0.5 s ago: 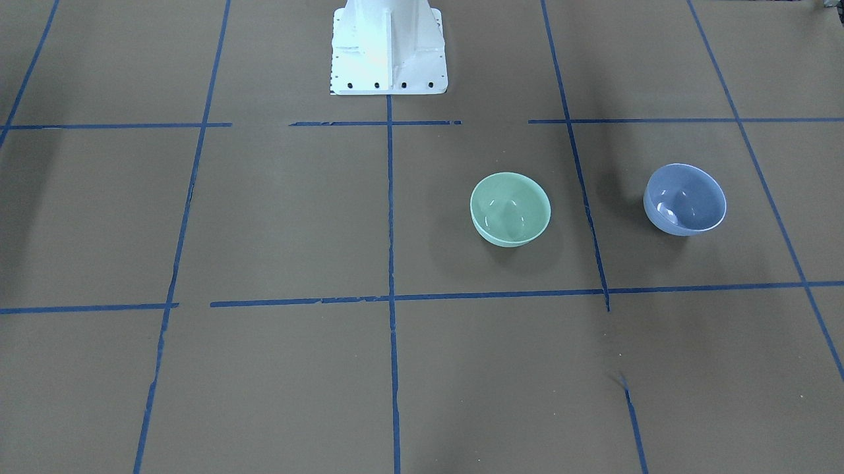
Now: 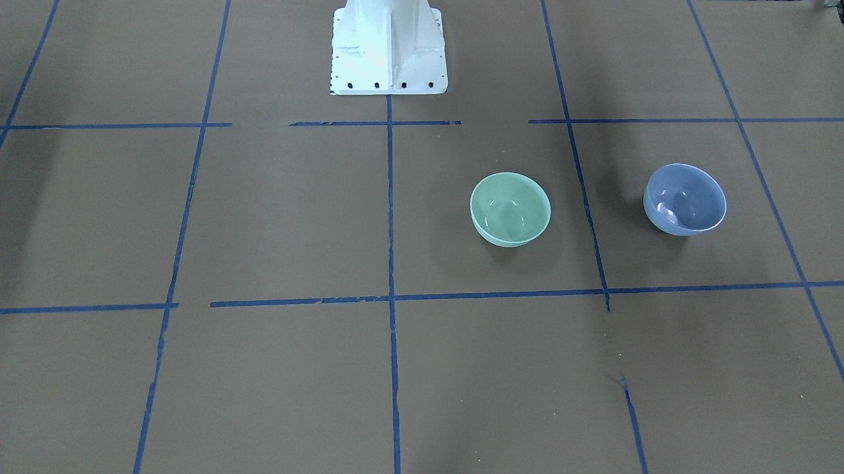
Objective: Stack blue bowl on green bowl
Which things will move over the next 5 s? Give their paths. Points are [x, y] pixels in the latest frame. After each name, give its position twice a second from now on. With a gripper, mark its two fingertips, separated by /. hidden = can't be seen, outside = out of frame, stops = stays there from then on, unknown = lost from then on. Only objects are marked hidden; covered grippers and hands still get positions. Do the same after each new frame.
blue bowl: [684, 200] [684, 200] [684, 200] [684, 200] [684, 200] [681, 200] [676, 194] [643, 187] [580, 179] [541, 185] [519, 202]
black robot gripper: outside outside [830, 168]/[843, 171] [783, 180]/[819, 181] [712, 194]/[747, 193] [714, 198]/[721, 198] [711, 190]/[719, 190] [679, 180]/[686, 180] [615, 167]/[622, 168] [575, 172]/[581, 173] [551, 189]/[559, 190]

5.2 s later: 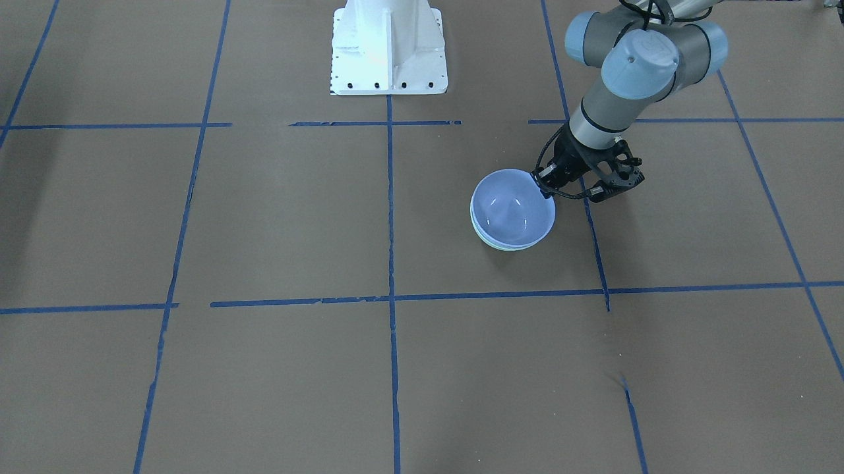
black robot gripper: [543, 195]/[551, 195] [540, 197]/[549, 196] [537, 198]/[548, 197] [613, 189]/[639, 190] [704, 178]/[750, 182] [761, 171]/[818, 176] outside outside outside outside outside

